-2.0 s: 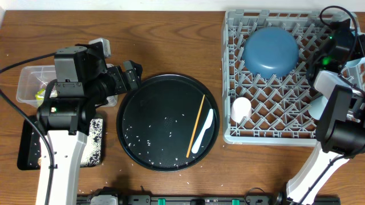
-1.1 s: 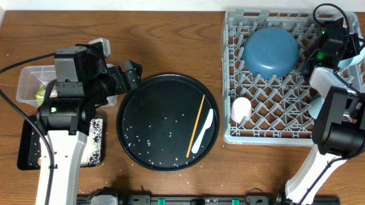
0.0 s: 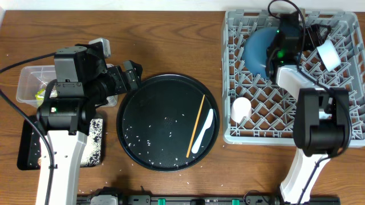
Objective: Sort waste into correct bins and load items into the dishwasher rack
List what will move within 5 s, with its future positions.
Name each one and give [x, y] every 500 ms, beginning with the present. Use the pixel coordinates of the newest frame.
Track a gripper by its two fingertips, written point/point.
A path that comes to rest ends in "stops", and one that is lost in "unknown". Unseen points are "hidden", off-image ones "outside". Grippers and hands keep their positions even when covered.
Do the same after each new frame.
light blue plastic knife: [203, 131] [203, 131] [203, 131] [203, 131] [203, 131] [203, 131] [203, 130] [202, 129] [198, 118] [245, 105] [298, 91]
robot's right gripper: [314, 31]/[331, 25] [285, 31]/[305, 24] [214, 79]/[223, 79] [198, 117]/[198, 117] [198, 128]/[204, 130] [203, 134]/[209, 136] [202, 133]/[204, 134] [203, 131]/[203, 131] [199, 120]/[199, 120] [244, 104]/[244, 104] [304, 94]/[304, 94]

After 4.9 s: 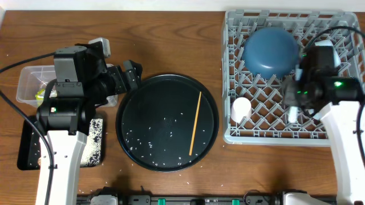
light blue plastic knife: [297, 92] [304, 88] [299, 88] [293, 94] hidden [293, 94] stops
wooden chopstick: [196, 123] [196, 123] [196, 123] [196, 123] [196, 123] [196, 123] [196, 123] [194, 122] [194, 122] [201, 109] [250, 94]
robot's right gripper: [298, 96]/[298, 96] [304, 90]/[304, 90] [294, 87]/[309, 88] [288, 76]/[297, 77] [213, 98]/[217, 98] [190, 121]/[195, 122] [193, 124]/[198, 125] [193, 124]/[194, 124] [194, 124]/[194, 124] [196, 111]/[196, 111] [268, 88]/[268, 88]

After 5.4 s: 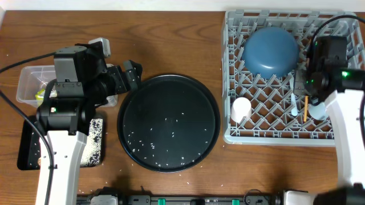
wooden chopstick: [308, 84] [302, 85] [292, 87] [287, 92] stops
robot's right gripper: [307, 85]/[307, 85] [302, 86]/[302, 86] [295, 88]/[307, 87] [289, 75]/[322, 76] [296, 67]/[333, 69] [298, 68]/[335, 70] [322, 110]/outside [326, 161]/outside [293, 119]/[335, 117] [276, 110]/[311, 108] [266, 115]/[296, 114]

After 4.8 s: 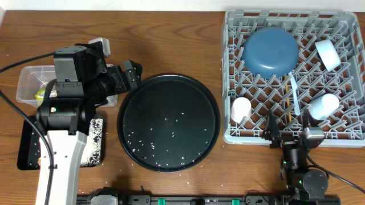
robot's left gripper: [114, 73]/[141, 67] [114, 73]/[141, 67] [114, 73]/[141, 67] [114, 73]/[141, 67] [90, 93]/[126, 97] [106, 123]/[137, 128] [107, 108]/[136, 114] [105, 117]/[133, 116] [106, 115]/[136, 118] stops
robot's right gripper: [270, 111]/[302, 110] [264, 117]/[295, 116] stops

